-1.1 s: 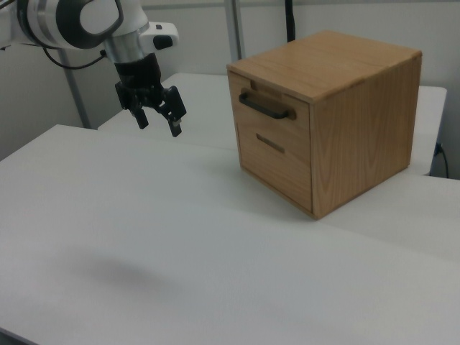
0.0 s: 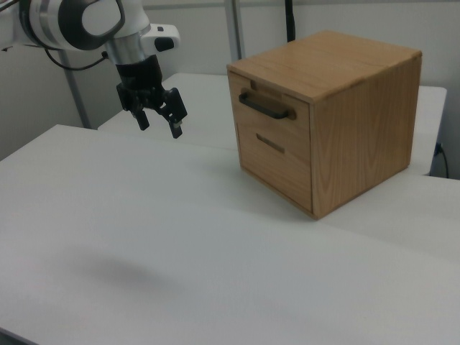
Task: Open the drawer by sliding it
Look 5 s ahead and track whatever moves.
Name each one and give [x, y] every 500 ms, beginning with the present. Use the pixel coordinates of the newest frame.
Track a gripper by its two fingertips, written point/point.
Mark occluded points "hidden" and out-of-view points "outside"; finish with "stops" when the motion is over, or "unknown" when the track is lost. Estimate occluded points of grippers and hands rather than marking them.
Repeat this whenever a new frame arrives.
wooden drawer with black handle: [286, 109] [286, 109] [286, 109] [286, 109] [286, 109] [286, 109] [286, 109] [286, 109] [277, 115] [260, 121] [242, 125]
wooden cabinet: [326, 118] [326, 118] [326, 118] [326, 118] [326, 118] [326, 118] [326, 118] [326, 118] [326, 118] [322, 117] [316, 115]
gripper: [179, 136]/[149, 129] [184, 137]/[166, 122] [193, 129]/[199, 103] [223, 111]/[226, 99] [248, 112]/[251, 102] [256, 116]/[260, 105] [258, 115]/[262, 105] [265, 118]/[267, 110] [252, 122]/[254, 115] [229, 131]/[232, 124] [200, 137]/[203, 131]

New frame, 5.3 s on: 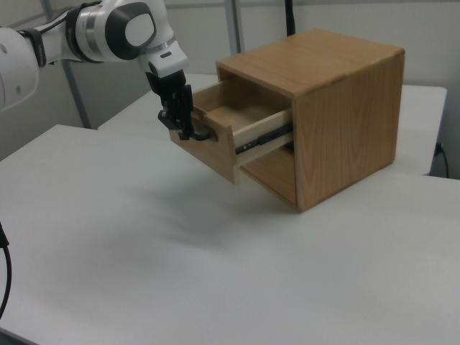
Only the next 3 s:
wooden drawer with black handle: [230, 127] [215, 126] stops
wooden cabinet: [312, 114] [287, 109] stops
gripper: [187, 139]/[190, 134] [180, 141]/[182, 136] [179, 142]/[180, 135] [171, 130]/[170, 110] [169, 125]/[157, 109] [175, 130]/[151, 121] [184, 132]/[154, 128]

